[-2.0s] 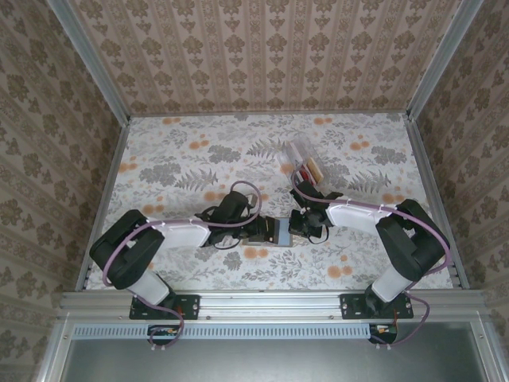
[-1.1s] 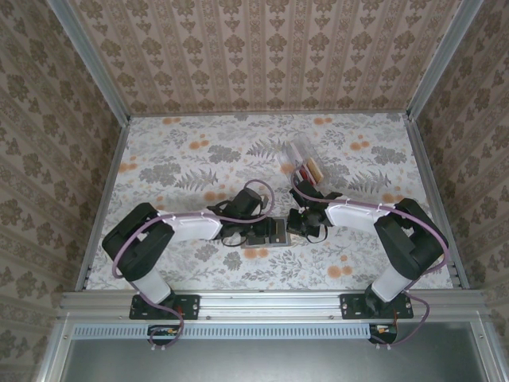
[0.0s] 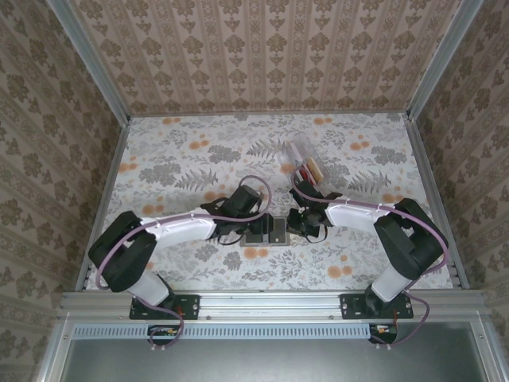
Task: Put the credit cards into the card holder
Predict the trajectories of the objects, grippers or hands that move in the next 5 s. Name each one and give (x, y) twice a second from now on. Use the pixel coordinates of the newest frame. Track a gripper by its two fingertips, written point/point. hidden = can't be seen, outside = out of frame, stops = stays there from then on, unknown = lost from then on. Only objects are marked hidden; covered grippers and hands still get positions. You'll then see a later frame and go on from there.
grey-beige folding card holder: (265, 232) (265, 232) (265, 232) (265, 232) (266, 231) (271, 230) (277, 229) (279, 229) stops
robot's left gripper: (258, 225)/(270, 225) (238, 223)/(252, 220) (240, 225)/(254, 221) (239, 227)/(254, 224) (242, 226)/(254, 222) (254, 216)/(264, 212) (270, 217)/(281, 214) (276, 221)/(288, 217) (278, 222)/(286, 218) (271, 218)/(282, 214) (264, 226)/(276, 223)
robot's right gripper: (290, 231)/(292, 232) (290, 231)/(292, 232) (290, 231)/(292, 232) (290, 231)/(292, 232) (290, 231)/(292, 232) (290, 231)/(292, 232) (291, 227)/(295, 228) (300, 215)/(303, 217) (294, 222)/(295, 222) (291, 225)/(292, 225) (291, 224)/(292, 225)

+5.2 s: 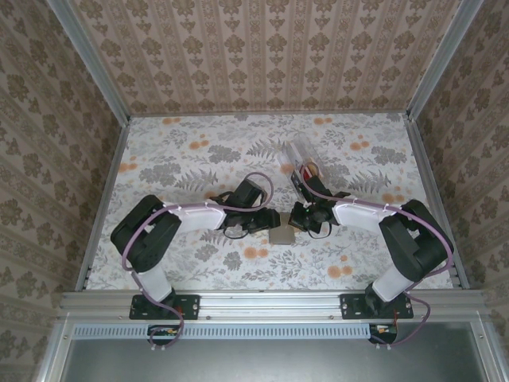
robot's right gripper: (291, 224)/(292, 225) (295, 215)/(300, 217) (302, 222)/(309, 224) (302, 225)/(307, 226) (302, 226)/(305, 227) (302, 227)/(304, 228) (302, 226)/(305, 227) (302, 226)/(305, 227) (300, 224)/(300, 224) (291, 225)/(291, 225) (289, 227)/(289, 228)

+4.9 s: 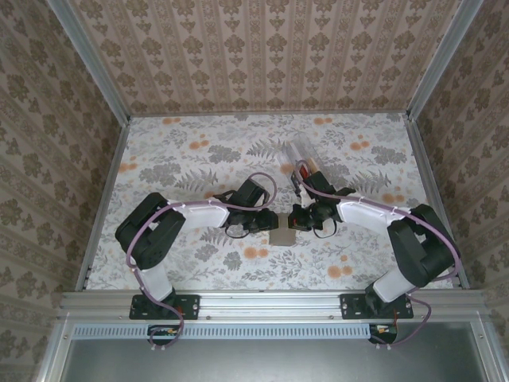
robot's left gripper: (270, 228)/(276, 226) (270, 228)/(276, 226) (269, 227)/(276, 226) (269, 227)/(276, 226) (269, 228)/(276, 227) (270, 235)/(276, 234) (271, 236)/(277, 236) (271, 236)/(277, 236) (270, 235)/(277, 235) (265, 221)/(274, 222) (237, 210)/(255, 209)
robot's right gripper: (289, 227)/(289, 227) (287, 228)/(287, 228) (285, 228)/(285, 228) (285, 228)/(285, 228) (285, 229)/(285, 230) (286, 235)/(287, 236) (288, 228)/(291, 229) (289, 234)/(290, 235) (295, 223)/(304, 226) (345, 190)/(370, 195) (346, 189)/(373, 190)

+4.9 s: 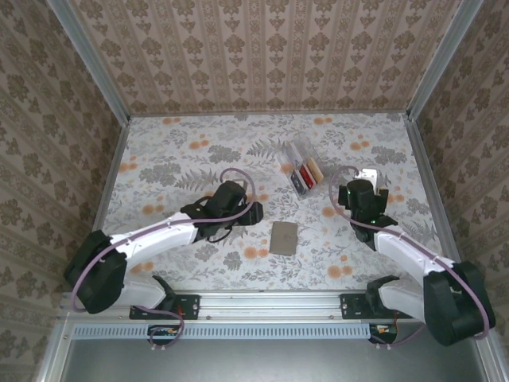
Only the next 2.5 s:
robot's left gripper: (242, 211)/(258, 211) (205, 200)/(231, 195) (155, 187)/(184, 179) (152, 190)/(180, 190) (147, 186)/(175, 184) (148, 185)/(176, 182)
robot's right gripper: (349, 187)/(376, 190) (344, 177)/(371, 178) stops

